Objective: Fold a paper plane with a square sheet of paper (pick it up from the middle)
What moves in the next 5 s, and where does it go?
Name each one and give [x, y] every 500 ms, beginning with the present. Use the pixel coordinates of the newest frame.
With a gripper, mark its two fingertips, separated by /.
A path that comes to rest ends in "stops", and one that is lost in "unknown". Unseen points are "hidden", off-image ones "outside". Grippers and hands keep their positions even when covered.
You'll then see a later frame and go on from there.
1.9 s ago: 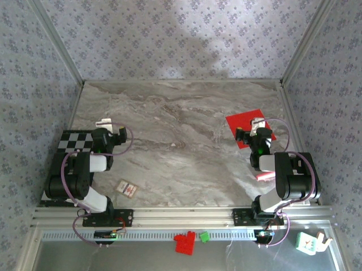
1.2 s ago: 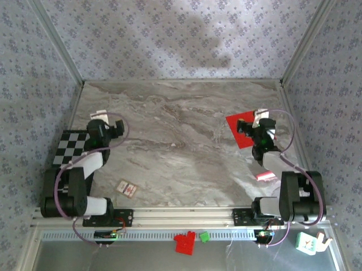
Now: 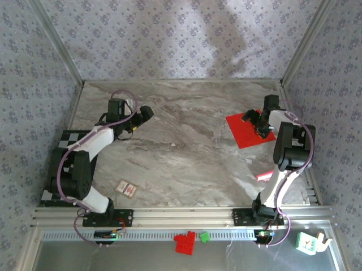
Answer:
red paper sheet: [251, 129] [222, 130] [190, 137] [190, 137] [190, 137] [188, 141] [186, 145] [184, 149] stops
robot's left gripper: [139, 123]/[152, 113] [141, 126]/[153, 116] [140, 127]/[153, 116] [141, 128]/[154, 117] [144, 131]/[157, 121] [152, 137]/[168, 129] [169, 144]/[188, 143] [176, 147]/[194, 150] [176, 149]/[194, 152] [177, 149]/[193, 152] [177, 149]/[187, 151]
robot's right gripper: [245, 121]/[257, 133] [214, 125]/[227, 136] [183, 124]/[197, 132] [187, 118]/[200, 120] [190, 121]/[203, 124] [191, 130]/[204, 139] [206, 117]/[220, 129] [216, 124]/[231, 135] stops

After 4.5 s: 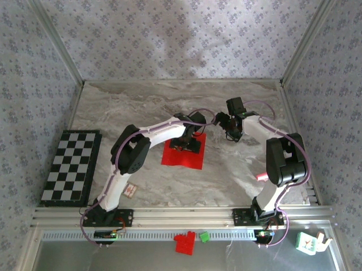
red paper sheet: [184, 150] [182, 149] [187, 133] [186, 135] [183, 141] stops
robot's left gripper: [177, 149]/[193, 152] [177, 149]/[188, 151] [183, 134]/[188, 132] [183, 136]/[187, 134] [178, 142]/[182, 140] [178, 143]/[181, 141] [175, 146]/[180, 143] [173, 144]/[180, 141] [172, 144]/[179, 142] stops
robot's right gripper: [216, 124]/[231, 135] [217, 122]/[231, 135] [215, 118]/[227, 130] [199, 123]/[207, 129] [188, 132]/[191, 134] [188, 137]/[190, 139] [189, 139]/[191, 140] [188, 139]/[191, 140] [189, 131]/[194, 134] [200, 132]/[206, 136] [201, 132]/[206, 135]

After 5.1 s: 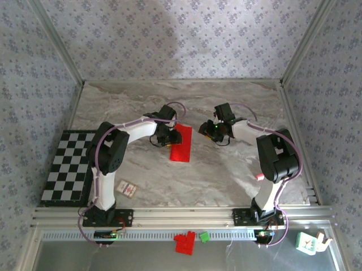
robot's left gripper: [172, 145]/[180, 144] [172, 146]/[179, 145] [172, 147]/[179, 146] [172, 147]/[179, 146] [172, 147]/[179, 146] [172, 147]/[179, 147] [172, 146]/[179, 145] [168, 137]/[174, 134] [182, 143]/[183, 142] [182, 145]/[183, 145] [179, 147]/[180, 147]
robot's right gripper: [201, 132]/[206, 136] [221, 131]/[226, 135] [225, 132]/[231, 137] [209, 135]/[214, 138] [188, 140]/[192, 142] [186, 140]/[189, 142] [187, 143]/[190, 144] [189, 144]/[191, 144] stops

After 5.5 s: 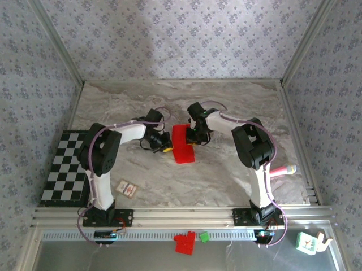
robot's left gripper: [171, 150]/[172, 149] [180, 139]/[180, 139] [178, 144]/[179, 143] [171, 137]/[171, 137] [176, 138]/[176, 138] [166, 133]/[166, 133] [176, 132]/[176, 131] [169, 128]/[169, 128] [175, 134]/[176, 134] [180, 152]/[180, 152] [170, 159]/[171, 158]

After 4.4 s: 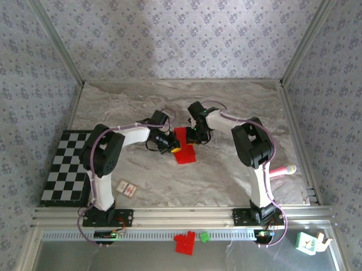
robot's left gripper: [180, 150]/[180, 149] [173, 157]/[173, 157] [179, 150]/[179, 150] [178, 160]/[178, 159] [174, 159]/[174, 159] [181, 162]/[181, 161] [173, 168]/[174, 168] [172, 144]/[176, 142] [176, 140]/[178, 139] [176, 144]/[177, 143] [176, 145]/[177, 144]
robot's right gripper: [191, 146]/[192, 146] [191, 146]/[192, 146] [191, 146]/[192, 147] [191, 146]/[192, 147] [191, 147]/[192, 147] [191, 147]/[192, 147] [191, 147]/[192, 147] [189, 143]/[191, 144] [187, 139]/[190, 140] [192, 140]/[196, 142] [193, 150]/[199, 153]

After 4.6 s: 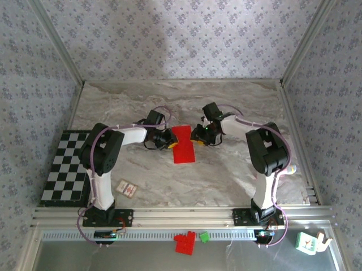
robot's left gripper: [176, 144]/[177, 143] [176, 145]/[177, 144] [176, 145]/[177, 144] [176, 145]/[177, 144] [176, 145]/[177, 144] [176, 145]/[177, 144] [176, 145]/[177, 143] [176, 138]/[179, 135] [176, 141]/[179, 139] stops
robot's right gripper: [192, 140]/[197, 143] [192, 152]/[198, 155] [190, 156]/[195, 158] [189, 156]/[193, 158] [188, 149]/[192, 152] [190, 154]/[193, 156] [192, 156]/[193, 157] [195, 156]/[195, 156] [194, 153]/[194, 153] [186, 148]/[186, 148] [183, 148]/[183, 148]

